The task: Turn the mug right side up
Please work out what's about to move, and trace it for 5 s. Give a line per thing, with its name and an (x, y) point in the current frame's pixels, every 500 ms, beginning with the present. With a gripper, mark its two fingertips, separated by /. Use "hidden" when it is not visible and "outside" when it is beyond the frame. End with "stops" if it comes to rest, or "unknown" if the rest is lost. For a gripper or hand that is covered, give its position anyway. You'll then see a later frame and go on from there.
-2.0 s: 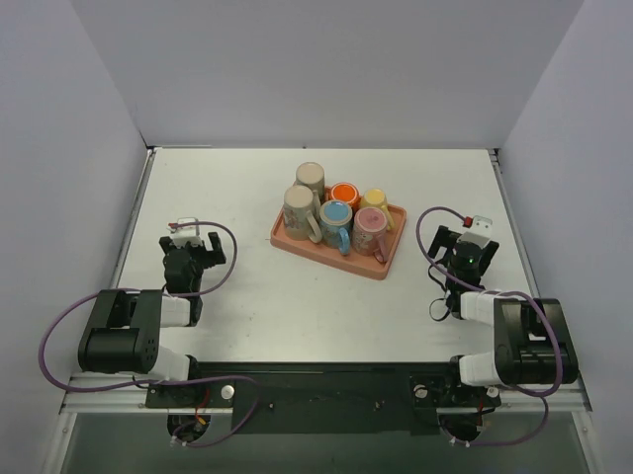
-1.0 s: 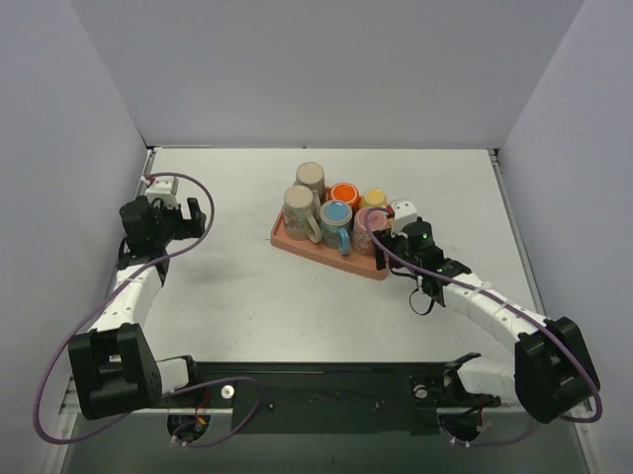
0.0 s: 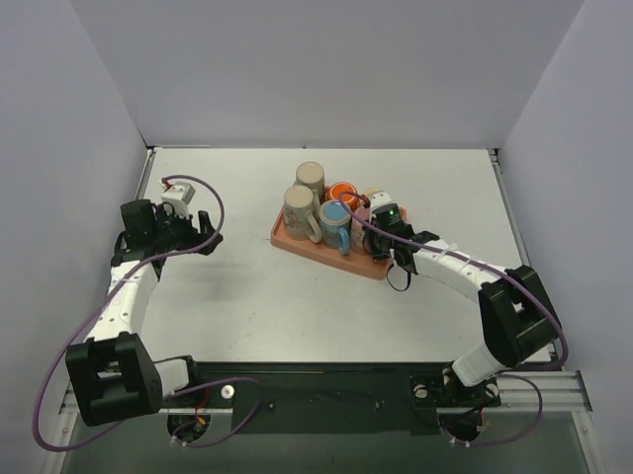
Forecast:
pink patterned mug: (368, 231) (380, 222) (363, 212) (333, 221) (314, 224) (292, 219) (266, 225) (246, 235) (182, 251) (150, 270) (147, 277)
robot's left gripper: (197, 230)/(222, 236) (231, 224)/(250, 240) (242, 196)/(256, 220) (211, 177)/(221, 217) (223, 162)/(222, 194) (253, 241)/(251, 254) (248, 228)/(248, 229) (235, 226)/(235, 226) (174, 240)/(174, 240) (128, 265)/(128, 265) (128, 273)/(128, 273)
robot's right gripper: (373, 248)/(378, 246) (385, 242)/(391, 241) (364, 234)/(369, 235) (328, 251)/(332, 251) (319, 248)/(324, 247) (299, 243)/(303, 242) (273, 251)/(277, 250) (300, 223)/(323, 222) (354, 236)/(386, 232) (350, 243)/(382, 235) (348, 241)/(376, 236)

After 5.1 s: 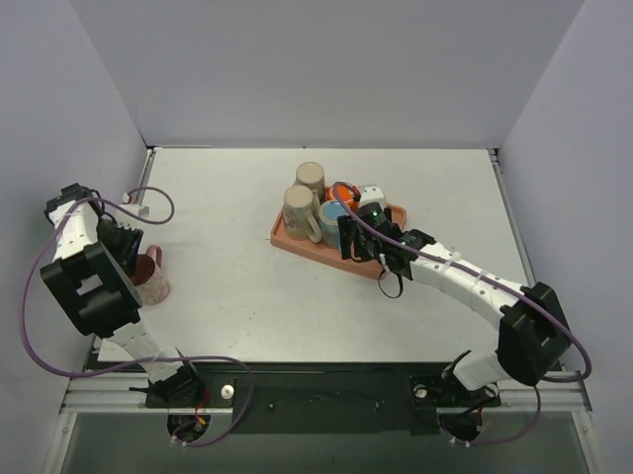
blue butterfly mug: (336, 225) (336, 225) (345, 231) (339, 222) (323, 216) (304, 221) (293, 217) (259, 225) (199, 248) (187, 267) (190, 281)
robot's left gripper: (123, 271)/(135, 274) (113, 248)/(129, 254) (174, 216)/(192, 238) (223, 192)/(231, 227) (277, 225)/(275, 234) (268, 231)/(264, 238) (276, 219)/(274, 223) (260, 224)/(260, 224) (180, 234)/(180, 234) (171, 270)/(171, 270) (166, 269)/(179, 275)
robot's right gripper: (345, 246)/(371, 240) (339, 239)/(352, 236) (346, 244)/(352, 242) (352, 230)/(358, 231) (319, 243)/(323, 242) (316, 238)/(321, 237) (303, 238)/(308, 237) (305, 222)/(329, 221) (336, 230)/(368, 227) (338, 237)/(371, 234) (344, 242)/(378, 237)

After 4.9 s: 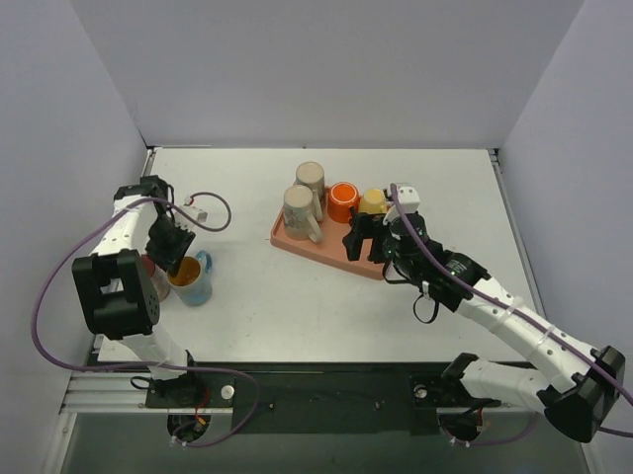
cream mug: (300, 212) (300, 212) (300, 212) (309, 219) (328, 221) (339, 216) (323, 212) (321, 210) (320, 208) (318, 210) (307, 222)
robot's left gripper: (168, 271)/(177, 275) (160, 227)/(178, 237) (165, 211)/(186, 224) (211, 224)/(225, 245) (223, 209)/(234, 239) (260, 226)/(261, 258) (290, 217)/(303, 248) (283, 214)/(300, 244) (278, 215)/(297, 243) (278, 227)/(300, 259) (292, 222)/(304, 238)
robot's right gripper: (344, 240)/(377, 237) (316, 241)/(342, 230) (313, 239)/(321, 235) (313, 237)/(318, 235) (324, 226)/(329, 226) (329, 213)/(333, 216) (317, 209)/(320, 211) (312, 208)/(315, 210) (307, 202)/(308, 205) (307, 203)/(309, 205) (299, 210)/(300, 212)

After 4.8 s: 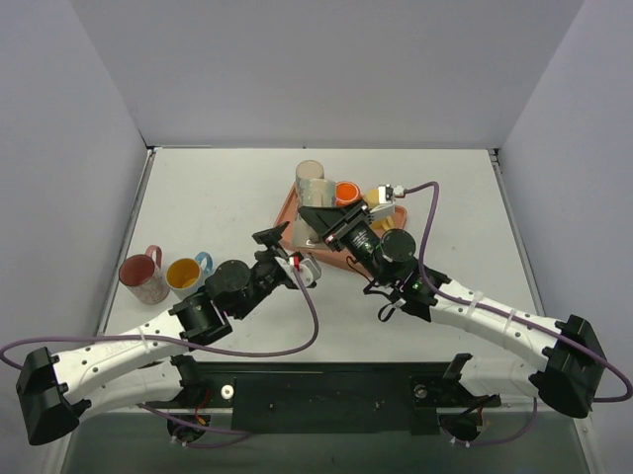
cream mug: (315, 213) (292, 239) (269, 264) (247, 275) (230, 275) (224, 276) stops
yellow mug: (374, 207) (374, 207) (374, 207) (374, 207) (374, 207) (374, 209) (379, 213) (379, 212) (324, 237) (295, 243) (286, 239)
robot's left gripper: (289, 222)/(310, 251) (293, 223)/(293, 223) (262, 249)/(262, 249) (237, 260)/(237, 260) (214, 265)/(214, 265) (205, 264)/(210, 268) (211, 232)/(219, 241) (226, 216)/(238, 251) (269, 233)/(271, 250) (265, 235)/(268, 245) (274, 244)/(275, 249)
robot's right gripper: (300, 209)/(302, 211) (303, 201)/(304, 204) (322, 224)/(343, 230) (374, 227)/(404, 230) (379, 221)/(401, 218) (379, 223)/(392, 220) (388, 228)/(392, 227) (387, 230)/(392, 231) (325, 257)/(329, 257) (299, 267)/(302, 265) (290, 266)/(293, 264)

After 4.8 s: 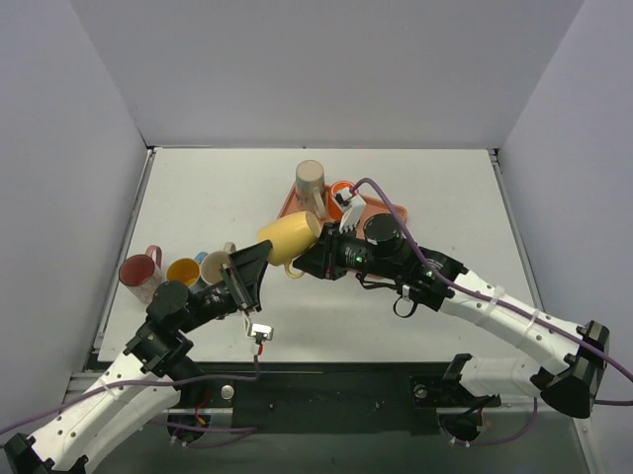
yellow mug: (289, 238) (280, 241) (213, 213) (160, 202) (157, 225) (160, 232) stops
cream and green seashell mug: (311, 187) (311, 187) (311, 187) (311, 187) (311, 187) (311, 187) (311, 187) (311, 187) (311, 193) (305, 173) (275, 179)
robot's left gripper: (272, 243)/(273, 251) (270, 240)/(270, 240) (195, 180)/(195, 180) (136, 210)/(136, 210) (146, 230)/(146, 230) (136, 218)/(150, 222) (128, 179)/(147, 187) (167, 197)/(183, 208) (187, 201)/(202, 215) (204, 197)/(214, 224) (219, 201)/(226, 223)
robot's right gripper: (294, 263)/(297, 262) (290, 258)/(301, 256) (337, 232)/(365, 228) (337, 247)/(366, 242) (333, 250)/(361, 245) (329, 233)/(354, 226) (309, 208)/(324, 202) (314, 202)/(324, 199) (314, 210)/(319, 209) (301, 191)/(306, 192) (275, 199)/(279, 200)

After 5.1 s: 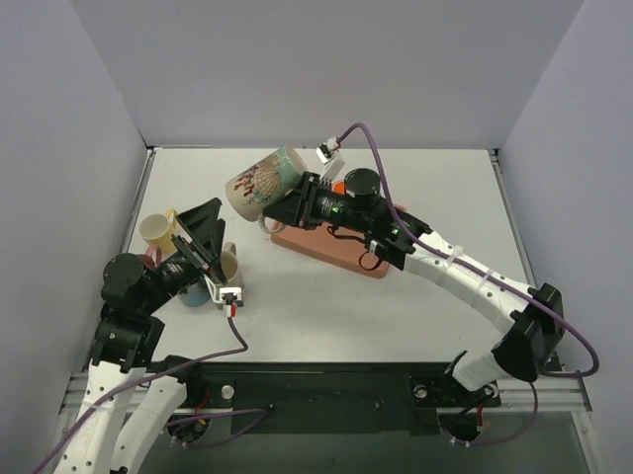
cream and green seashell mug: (265, 185) (253, 193) (247, 201) (209, 204) (187, 191) (192, 209) (193, 218) (196, 214) stops
orange mug: (343, 200) hidden hidden (343, 200) (343, 200) (343, 200) (343, 200) (343, 200) (342, 198) (338, 191) (325, 180)
robot's left gripper: (220, 199)/(226, 219) (223, 201)/(225, 208) (225, 204)/(225, 204) (195, 195)/(195, 195) (164, 174)/(164, 174) (176, 203)/(176, 203) (176, 215)/(176, 215) (169, 195)/(174, 197) (169, 182)/(175, 185) (193, 172)/(199, 177) (208, 196)/(220, 232)
robot's right gripper: (266, 210)/(270, 210) (255, 227)/(258, 226) (252, 229)/(258, 228) (306, 200)/(334, 199) (326, 211)/(357, 208) (328, 223)/(359, 219) (339, 206)/(366, 203) (343, 212)/(363, 209) (348, 213)/(352, 212) (346, 218)/(350, 218) (333, 197)/(336, 197)

